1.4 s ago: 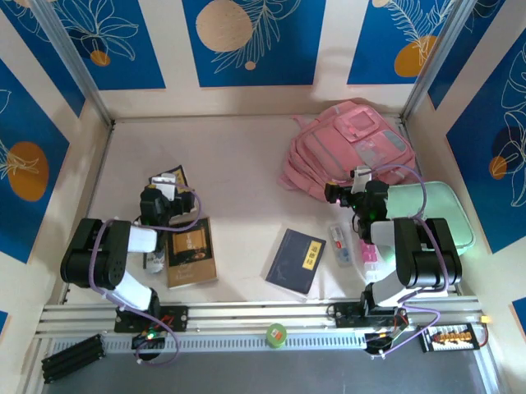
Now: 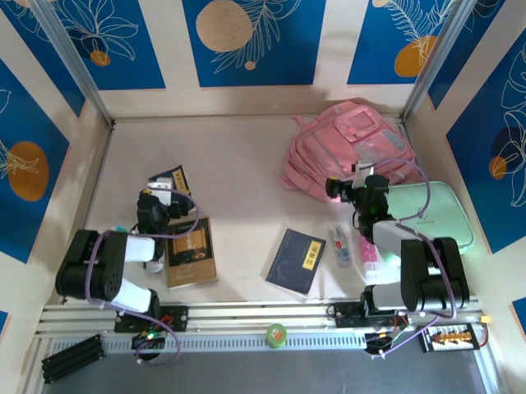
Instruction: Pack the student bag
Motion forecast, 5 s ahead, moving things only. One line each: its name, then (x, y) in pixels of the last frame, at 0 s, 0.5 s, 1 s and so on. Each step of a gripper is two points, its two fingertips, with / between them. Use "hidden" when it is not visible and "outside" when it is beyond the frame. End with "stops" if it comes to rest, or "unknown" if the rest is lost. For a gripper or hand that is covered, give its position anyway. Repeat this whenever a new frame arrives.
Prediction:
pink backpack: (349, 151) (349, 151) (349, 152) (330, 154) (276, 167) (276, 167) (282, 160) (281, 155) (279, 153) (275, 153) (270, 153)
robot's left gripper: (154, 190)/(183, 191) (138, 169)/(167, 160) (167, 184)/(188, 173) (178, 182)/(199, 172) (197, 192)/(220, 181) (223, 198)/(239, 186) (232, 190)/(241, 183) (222, 175)/(231, 171) (207, 172)/(225, 167) (241, 184)/(256, 181) (268, 203)/(282, 203)
robot's right gripper: (333, 178)/(360, 177) (337, 135)/(361, 147) (325, 137)/(346, 149) (280, 147)/(301, 149) (232, 145)/(251, 147) (293, 153)/(312, 166) (309, 178)/(325, 192) (321, 183)/(331, 195) (312, 182)/(320, 192) (313, 185)/(314, 186) (300, 177)/(301, 177)

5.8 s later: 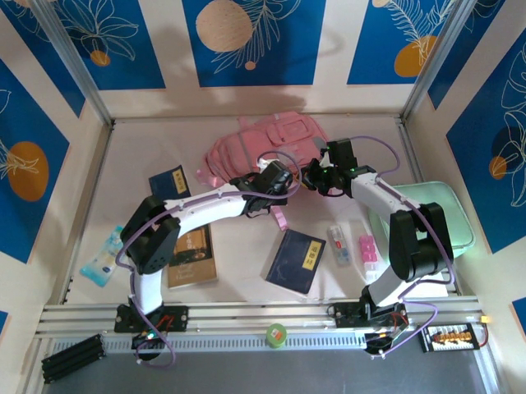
robot's left gripper: (272, 192)/(280, 192) (273, 192)/(281, 192) (270, 199)/(280, 198) (270, 186)/(277, 186) (271, 187)/(274, 187) (266, 193)/(268, 193) (238, 198)/(239, 198) (239, 200)/(246, 200) (242, 200)/(245, 201) (239, 198)/(239, 198) (234, 198)/(235, 198)
robot's right gripper: (298, 178)/(298, 179) (297, 178)/(297, 179) (295, 171)/(295, 171) (295, 172)/(295, 172) (295, 173)/(295, 173) (295, 174)/(296, 174) (299, 175)/(299, 176) (300, 176)/(300, 176) (300, 176)/(300, 176) (305, 175)/(306, 176) (317, 176)/(317, 177)

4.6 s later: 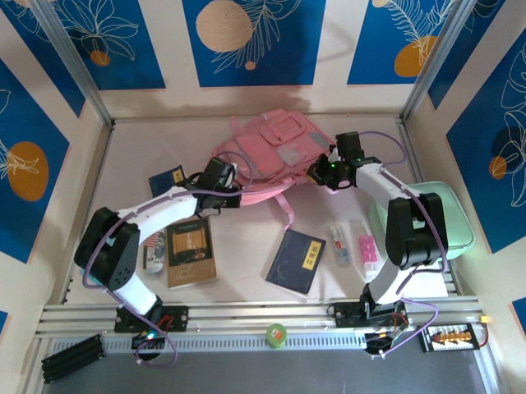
robot's left gripper: (235, 197)/(236, 197) (237, 200)/(237, 200) (249, 207)/(249, 208) (250, 209)/(250, 209) (251, 211)/(251, 211) (251, 211)/(252, 211) (251, 212)/(255, 213) (251, 212)/(258, 213) (254, 211)/(254, 211) (236, 204)/(237, 204) (248, 210)/(248, 210)
robot's right gripper: (309, 175)/(310, 175) (317, 176)/(317, 176) (325, 163)/(334, 171) (292, 190)/(302, 203) (276, 198)/(287, 210) (277, 200)/(284, 208) (277, 200)/(283, 208) (276, 200)/(283, 208) (277, 201)/(282, 206) (290, 196)/(292, 198) (298, 192)/(306, 200)

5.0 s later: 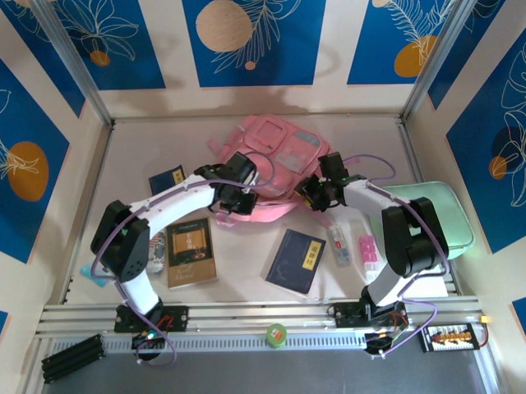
robot's left gripper: (248, 210)/(249, 210) (269, 213)/(270, 214) (266, 215)/(267, 216) (250, 214)/(251, 214) (242, 211)/(242, 211) (272, 218)/(273, 218) (289, 208)/(290, 208) (291, 208)/(292, 209) (280, 213)/(281, 213) (251, 209)/(251, 209) (234, 190)/(235, 190)
robot's right gripper: (299, 192)/(306, 201) (294, 199)/(304, 215) (290, 205)/(293, 210) (297, 206)/(297, 207) (305, 199)/(306, 199) (326, 180)/(334, 188) (316, 196)/(328, 214) (304, 199)/(314, 214) (307, 205)/(311, 209) (312, 203)/(314, 205) (309, 201)/(311, 203)

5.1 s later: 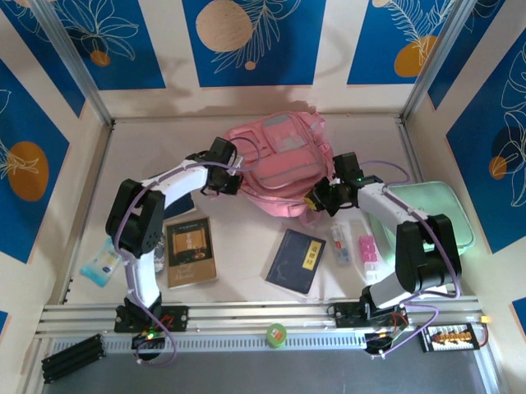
pink backpack: (281, 163) (272, 159) (263, 155) (257, 153) stops
dark blue book with yellow label: (296, 261) (296, 261) (296, 261) (296, 261) (296, 260) (292, 247) (290, 240) stops
robot's left gripper: (234, 189)/(234, 189) (206, 175)/(218, 176) (198, 173)/(218, 170) (236, 198)/(263, 197) (236, 196)/(264, 195) (239, 201)/(266, 200) (262, 224)/(286, 226) (269, 229)/(287, 232) (269, 232)/(287, 234) (272, 232)/(289, 234) (274, 229)/(288, 230)
robot's right gripper: (307, 201)/(308, 202) (269, 190)/(272, 194) (274, 178)/(287, 189) (293, 223)/(308, 233) (289, 231)/(304, 239) (284, 210)/(298, 217) (307, 224)/(321, 231) (310, 239)/(316, 241) stops

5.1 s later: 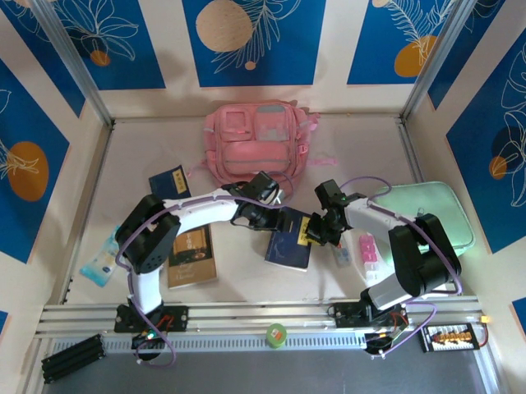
dark blue book with yellow label: (292, 238) (292, 237) (288, 236) (288, 236) (288, 236) (292, 232) (290, 223) (265, 157) (265, 133) (267, 126) (266, 126)
robot's left gripper: (274, 229)/(288, 230) (275, 229)/(284, 230) (268, 230)/(281, 231) (266, 235)/(280, 235) (268, 235)/(278, 235) (280, 231)/(286, 231) (280, 223)/(281, 223) (257, 165)/(259, 164) (257, 140)/(258, 138) (262, 136)/(263, 134) (262, 137)/(262, 135)
robot's right gripper: (312, 241)/(313, 241) (312, 241)/(313, 241) (310, 240)/(310, 240) (309, 239)/(310, 240) (309, 239)/(310, 240) (310, 239)/(310, 240) (310, 230)/(320, 236) (302, 175)/(314, 191) (282, 148)/(285, 171) (278, 142)/(276, 156) (277, 141)/(276, 144)

